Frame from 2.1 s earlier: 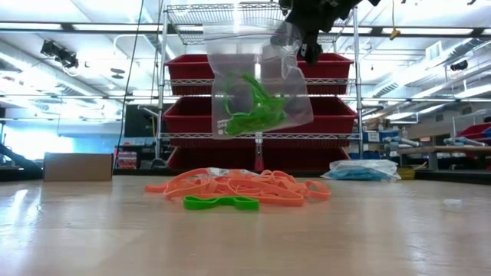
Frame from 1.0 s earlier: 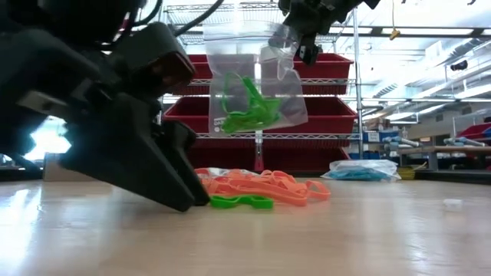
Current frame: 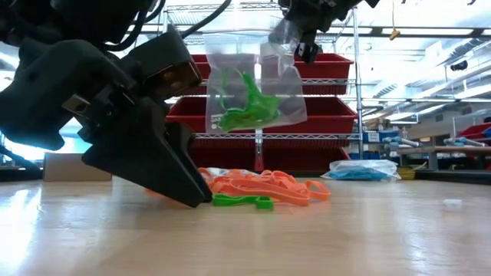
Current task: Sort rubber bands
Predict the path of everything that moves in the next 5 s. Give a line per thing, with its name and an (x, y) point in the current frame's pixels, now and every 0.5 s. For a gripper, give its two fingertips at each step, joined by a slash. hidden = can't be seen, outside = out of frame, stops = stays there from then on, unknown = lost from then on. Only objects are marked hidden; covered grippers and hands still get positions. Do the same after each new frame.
clear zip bag with green rubber bands: (253, 77) (252, 74) (246, 71) (239, 67) (241, 65) (240, 64) (250, 71) (250, 68) (248, 64) (245, 59) (245, 56)
green rubber band: (240, 202) (248, 201) (246, 152) (242, 90) hidden hidden (257, 32) (254, 48) (251, 68) (248, 83) (244, 78)
robot's left gripper: (199, 228)/(187, 235) (223, 228)/(215, 236) (223, 237)/(222, 237) (220, 154)/(220, 154) outside outside (248, 24)/(248, 24) outside/(251, 2) outside (197, 8)/(201, 1) (195, 5)/(202, 0)
robot's right gripper: (271, 41)/(271, 41) (270, 36)/(270, 36) (270, 36)/(270, 36) (270, 38)/(270, 38) (270, 39)/(270, 39) (269, 38)/(269, 38) (268, 36)/(268, 36) (268, 36)/(268, 36) (264, 33)/(264, 33) (257, 21)/(257, 21) (258, 20)/(258, 20)

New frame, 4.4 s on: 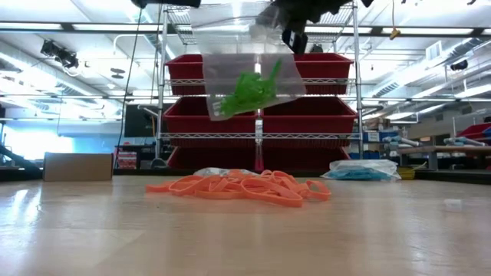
clear zip bag with green rubber bands: (245, 60) (245, 57) (245, 54) (244, 53) (243, 53) (242, 52) (239, 55) (232, 62) (230, 56) (232, 48) (234, 47)
green rubber band: (249, 84) (245, 79) (241, 74) (240, 71) (239, 69) (238, 67) (237, 73) (222, 83) (218, 71) (224, 58) (227, 54)
robot's left gripper: (200, 2)/outside (195, 8)/(201, 4) (197, 12)/(202, 6) (198, 11)/(202, 6) (208, 1)/outside (212, 0)/outside (210, 2)/(210, 1) (208, 11)/(208, 11) (206, 2)/(206, 2) outside outside
robot's right gripper: (258, 22)/(258, 22) (258, 19)/(258, 19) (258, 16)/(258, 16) (257, 9)/(257, 9) (257, 9)/(257, 9) (257, 9)/(257, 9) (257, 10)/(257, 10) outside/(260, 6) outside/(280, 4) (302, 29)/(298, 42) (289, 12)/(285, 26)

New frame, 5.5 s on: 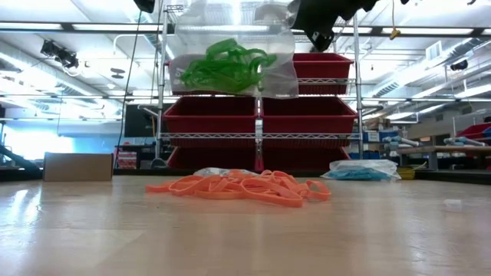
clear zip bag with green rubber bands: (235, 46) (234, 46) (234, 45) (235, 44) (242, 42) (245, 41) (232, 42) (226, 42) (223, 40) (224, 34) (222, 31)
green rubber band: (228, 51) (228, 53) (228, 50) (230, 49) (236, 47) (239, 45) (226, 48) (218, 48) (215, 46) (216, 39) (216, 34)
robot's right gripper: (289, 11)/(285, 23) (303, 25)/(299, 37) (294, 7)/(290, 20) outside/(284, 9) outside outside (287, 2)/(287, 2) outside outside outside outside

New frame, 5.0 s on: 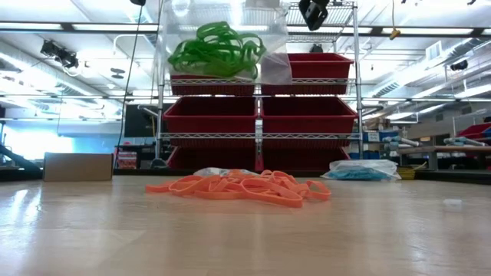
clear zip bag with green rubber bands: (222, 31) (225, 38) (227, 41) (251, 63) (264, 74) (264, 70) (271, 69) (269, 71) (272, 88) (326, 126) (324, 172)
green rubber band: (216, 34) (220, 48) (223, 55) (258, 81) (279, 91) (280, 87) (287, 82) (284, 85) (280, 109) (297, 153) (308, 171)
robot's left gripper: outside outside outside outside outside (266, 15)/outside (277, 5)/outside (284, 8)/outside (280, 14)/(280, 13) (268, 28)/(268, 24) (258, 48)/(257, 40)
robot's right gripper: outside outside (281, 3)/(281, 3) (285, 1)/(285, 1) outside outside outside outside outside outside (299, 31)/(299, 31)

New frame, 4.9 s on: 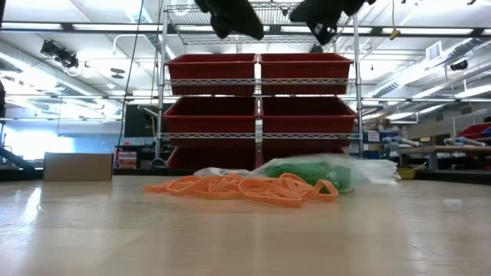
clear zip bag with green rubber bands: (324, 172) (324, 176) (323, 176) (322, 176) (322, 176) (323, 176) (324, 176) (325, 159) (313, 142) (301, 126) (293, 111)
green rubber band: (307, 170) (313, 173) (313, 173) (313, 173) (313, 173) (315, 173) (316, 173) (311, 166) (297, 155) (283, 144) (275, 133)
robot's left gripper: (262, 36)/(261, 30) (258, 114)/(262, 103) (262, 158)/(267, 141) (292, 171)/(298, 152) (271, 168)/(280, 158) (291, 182)/(300, 168) (301, 174)/(305, 169) (305, 137)/(305, 137) (280, 66)/(280, 66) stops
robot's right gripper: (292, 17)/(292, 17) (357, 116)/(357, 119) (363, 156)/(368, 166) (356, 156)/(361, 168) (357, 159)/(362, 170) (355, 155)/(360, 167) (352, 154)/(356, 165) (321, 93)/(321, 107) (310, 36)/(307, 51) (293, 38)/(290, 56) (304, 48)/(299, 69)

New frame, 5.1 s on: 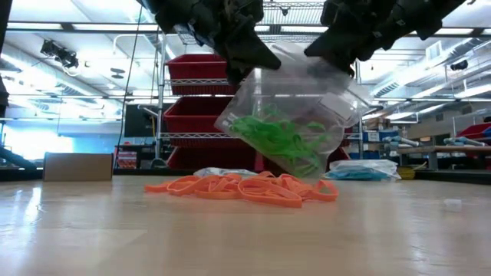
clear zip bag with green rubber bands: (295, 110) (290, 100) (291, 98) (295, 100) (298, 100) (306, 85) (305, 77) (301, 75) (283, 85) (284, 86) (285, 81)
green rubber band: (278, 131) (267, 113) (269, 113) (275, 119) (277, 123) (297, 110) (291, 105) (280, 101) (259, 109) (260, 111) (261, 101)
robot's left gripper: (279, 64)/(279, 64) (277, 50)/(277, 50) (279, 48)/(279, 46) (285, 39)/(284, 16) (288, 35)/(288, 28) (284, 38)/(284, 38) (280, 19)/(280, 19) (280, 8)/(280, 8) (269, 16)/(269, 16) (273, 13)/(273, 13) (273, 14)/(273, 14)
robot's right gripper: (305, 55)/(301, 74) (309, 60)/(306, 68) (308, 64)/(308, 64) (308, 65)/(308, 65) (308, 65)/(308, 65) (302, 46)/(301, 48) (305, 24)/(299, 40) (296, 1)/(290, 17) (261, 22)/(258, 33) (267, 10)/(264, 20) (271, 20)/(269, 26)

